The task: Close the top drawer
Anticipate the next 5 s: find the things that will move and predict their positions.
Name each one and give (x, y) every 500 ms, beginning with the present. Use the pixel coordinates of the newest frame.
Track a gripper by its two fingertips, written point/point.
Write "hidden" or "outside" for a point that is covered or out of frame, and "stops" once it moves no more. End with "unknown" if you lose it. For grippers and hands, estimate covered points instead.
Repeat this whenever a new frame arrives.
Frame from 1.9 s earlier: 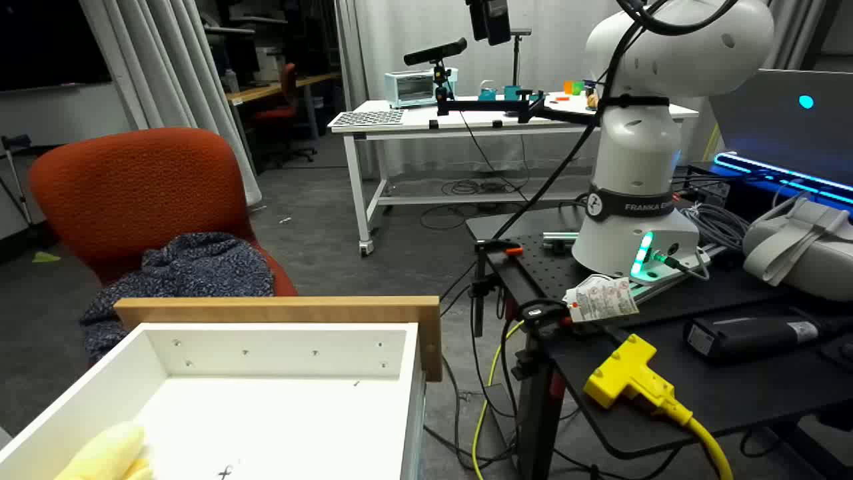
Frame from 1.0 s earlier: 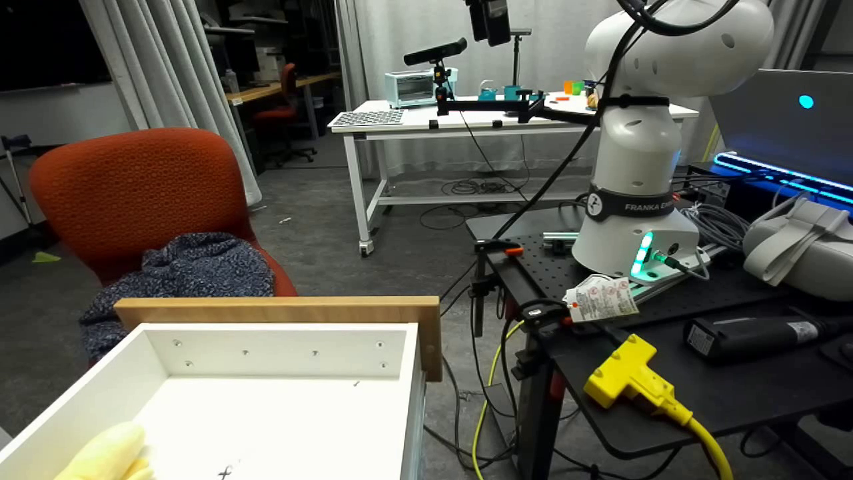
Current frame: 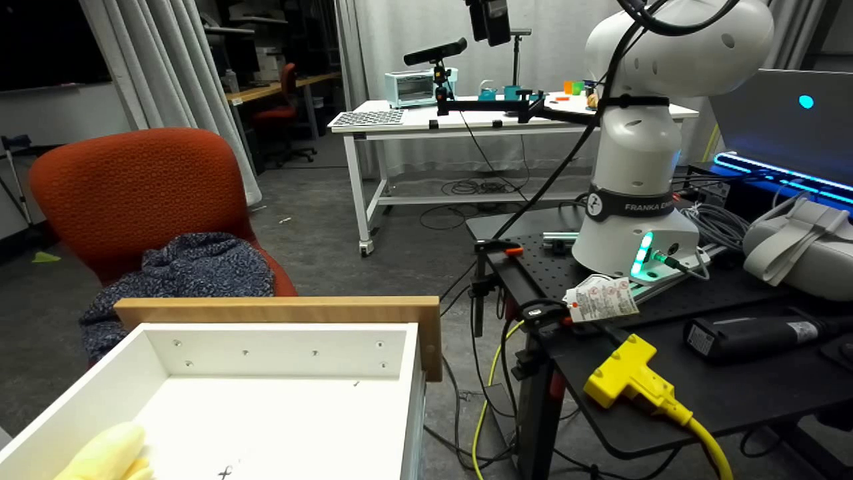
gripper: (482, 37)/(496, 43) (479, 41)/(493, 47) (419, 73)/(422, 85) (366, 87)/(363, 107) (360, 95)/(354, 116) (319, 145)/(305, 171) (289, 184)/(272, 213) (281, 199)/(262, 228) (281, 201)/(263, 231) (284, 248)/(269, 282) (273, 293)/(265, 312)

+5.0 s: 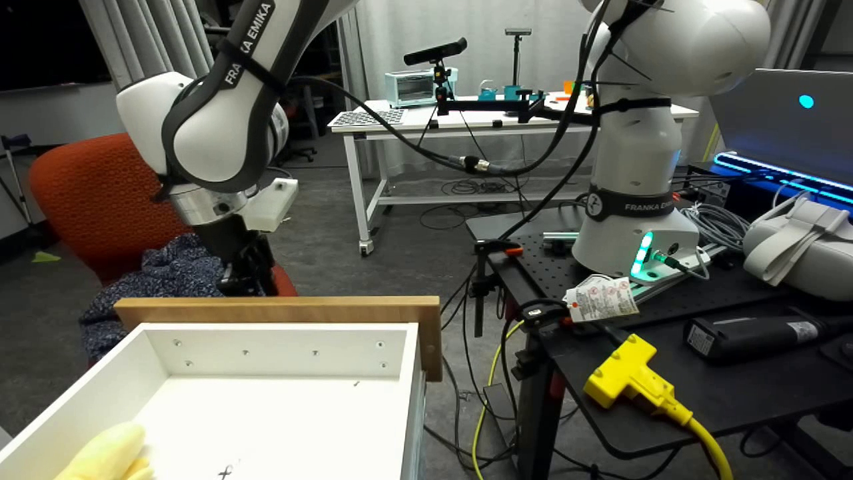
white drawer with wooden front: (240, 396) (237, 400) (231, 413) (225, 430) (215, 457) hidden hidden hidden hidden hidden hidden
gripper: (273, 293)/(265, 312) (257, 315)/(257, 315) (251, 340)/(251, 340) (233, 373)/(233, 373) (197, 428)/(197, 429) outside outside outside (129, 477)/(129, 477) (147, 373)/(147, 373) (198, 297)/(199, 297)

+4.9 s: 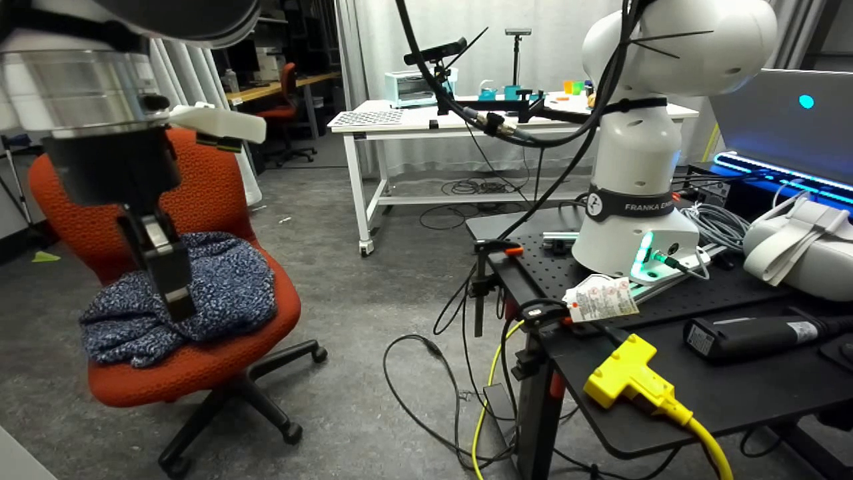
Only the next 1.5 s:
gripper: (184, 315)/(184, 315) (227, 260)/(236, 269) (238, 222)/(265, 247) (250, 201)/(281, 227)

